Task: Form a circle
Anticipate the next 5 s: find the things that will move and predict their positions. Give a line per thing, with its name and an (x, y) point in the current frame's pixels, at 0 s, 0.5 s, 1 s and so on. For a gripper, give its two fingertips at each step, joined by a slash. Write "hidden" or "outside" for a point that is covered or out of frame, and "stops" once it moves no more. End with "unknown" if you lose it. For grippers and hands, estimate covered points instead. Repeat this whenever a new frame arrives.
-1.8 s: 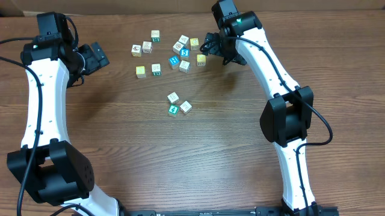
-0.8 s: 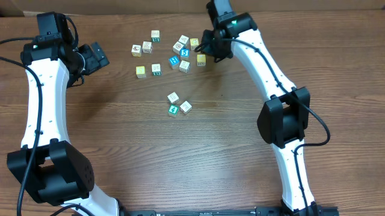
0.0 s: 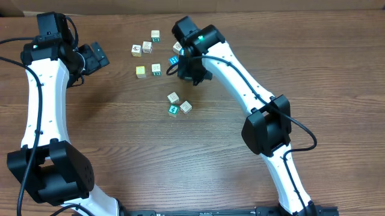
robot's right gripper: (191, 80)/(193, 80) (193, 94)/(196, 94) (189, 95)/(200, 99) (181, 100)/(192, 104) (181, 101)/(192, 105) (179, 97)/(191, 101) (188, 98)/(198, 101) (187, 99)/(198, 103) (186, 103)/(196, 107) stops

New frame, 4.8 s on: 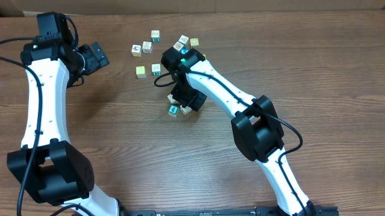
robot's right gripper: (184, 103)/(196, 109) (183, 103)/(195, 110) (185, 105)/(194, 111) (185, 106)/(192, 110) (186, 105)/(193, 109) (186, 104)/(193, 107) (185, 103)/(194, 108) (183, 102)/(194, 107) (188, 99)/(198, 104) (187, 76)/(200, 81) (199, 27)/(216, 31)

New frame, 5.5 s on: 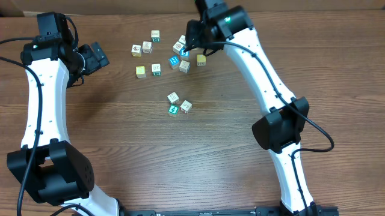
robot's right gripper: (187, 40)/(203, 42) (180, 61)/(194, 62) (179, 56)/(193, 58) (180, 60)/(193, 62) (184, 66)/(195, 67) (182, 65)/(195, 66) (181, 62)/(194, 64) (185, 68)/(195, 69) (184, 65)/(194, 66) stops

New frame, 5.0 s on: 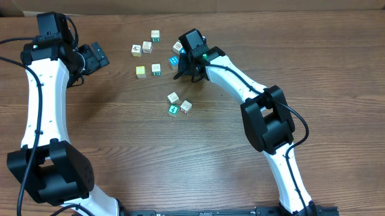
white block with blue side: hidden hidden hidden hidden hidden (187, 71) (184, 77) (180, 86) stops
robot's right gripper: (184, 66)/(192, 67) (184, 66)/(192, 67) (183, 65)/(193, 67) (182, 65)/(193, 67) (184, 63)/(189, 64) (186, 64)/(190, 64) (191, 79)/(195, 79) (180, 77)/(193, 77) (177, 81)/(190, 78) (171, 84)/(184, 80) (172, 82)/(182, 78)

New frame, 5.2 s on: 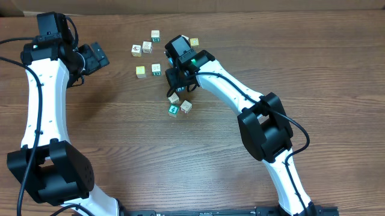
white block with blue side: (180, 86) hidden hidden (189, 85) (188, 86) (188, 87) (189, 89) (187, 91) stops
robot's right gripper: (171, 82)/(183, 78) (172, 83)/(184, 79) (176, 84)/(184, 81) (186, 82)/(193, 81) (186, 84)/(194, 85) (185, 80)/(195, 81) (189, 83)/(195, 84) (185, 88)/(192, 91) (184, 88)/(192, 91) (186, 87)/(195, 90) (185, 84)/(194, 87)

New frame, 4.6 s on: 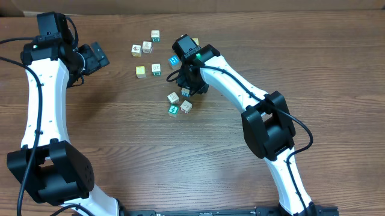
robot's right gripper: (185, 86)/(195, 89) (185, 84)/(194, 87) (188, 88)/(195, 90) (186, 90)/(193, 93) (176, 87)/(201, 96) (184, 91)/(194, 95) (184, 90)/(193, 94) (186, 91)/(192, 95) (184, 92)/(190, 95) stops

